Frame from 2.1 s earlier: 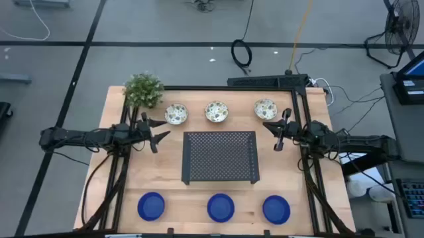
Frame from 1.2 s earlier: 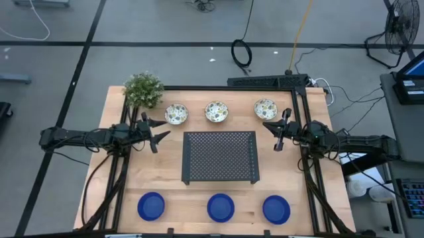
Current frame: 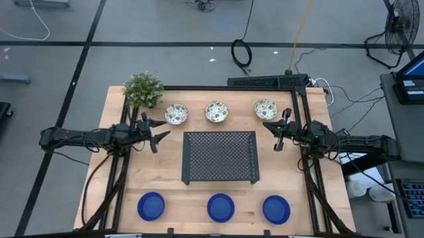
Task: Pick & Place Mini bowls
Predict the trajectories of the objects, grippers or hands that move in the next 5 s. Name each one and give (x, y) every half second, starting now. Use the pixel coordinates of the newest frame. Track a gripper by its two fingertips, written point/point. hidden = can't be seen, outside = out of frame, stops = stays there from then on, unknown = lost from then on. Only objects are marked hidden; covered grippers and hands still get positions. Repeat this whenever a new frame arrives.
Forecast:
robot's right gripper: (262, 126)/(262, 126) (262, 126)/(262, 126) (262, 126)/(262, 126) (262, 126)/(262, 126) (262, 126)/(262, 126) (262, 126)/(262, 126) (262, 125)/(262, 124) (267, 121)/(267, 121) (253, 165)/(250, 156) (271, 189)/(272, 181) (276, 197)/(277, 190)

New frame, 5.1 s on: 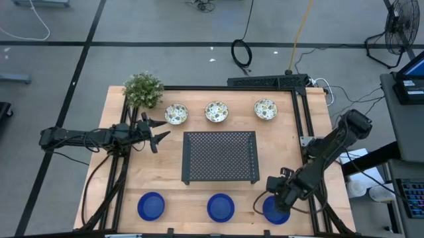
blue plastic bowl: (276, 210) (276, 210) (279, 201) stops
robot's right gripper: (277, 199)/(278, 192) (277, 199)/(278, 192) (280, 191)/(282, 185) (280, 190)/(282, 183) (278, 191)/(280, 184) (279, 190)/(281, 183) (280, 189)/(282, 183) (280, 189)/(282, 183) (280, 187)/(281, 185) (281, 186)/(281, 186) (283, 190)/(283, 190)

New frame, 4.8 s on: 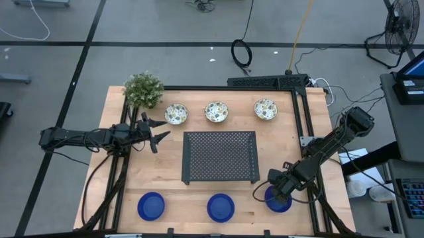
blue plastic bowl: (278, 198) (283, 202) (275, 199) (265, 191) (252, 177) (241, 159) (239, 151) (244, 149) stops
robot's right gripper: (280, 187)/(280, 187) (284, 193)/(284, 193) (274, 187)/(274, 187) (262, 177)/(262, 177) (250, 162)/(250, 162) (237, 143)/(237, 143) (239, 135)/(239, 135) (245, 137)/(245, 137) (249, 139)/(249, 139) stops

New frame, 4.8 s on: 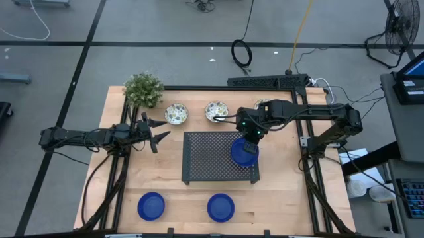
robot's right gripper: (247, 141)/(247, 141) (246, 142)/(247, 140) (247, 142)/(249, 138) (251, 140)/(252, 136) (257, 138)/(259, 134) (261, 144)/(263, 140) (253, 187)/(249, 181) (242, 220)/(237, 213) (241, 221)/(237, 214) (239, 226)/(232, 217) (234, 228)/(228, 220)

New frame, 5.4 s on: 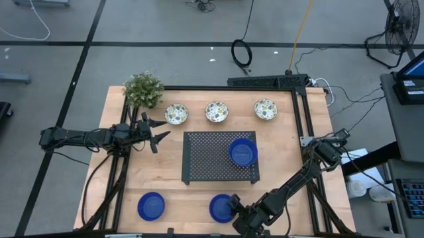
robot's right gripper: (237, 223)/(231, 215) (236, 222)/(232, 215) (233, 218)/(231, 214) stops

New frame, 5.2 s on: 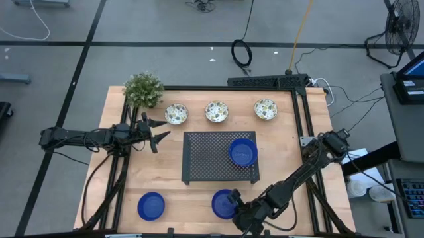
blue plastic bowl: (226, 204) (230, 198) (239, 181) (246, 160) (247, 143) (246, 140) (245, 144) (244, 147) (244, 151) stops
robot's right gripper: (232, 217)/(232, 217) (236, 217)/(236, 217) (245, 200)/(245, 200) (249, 175)/(249, 175) (245, 157)/(245, 157) (244, 152)/(244, 152) (246, 159)/(246, 159) (247, 160)/(247, 160) (245, 164)/(245, 164) stops

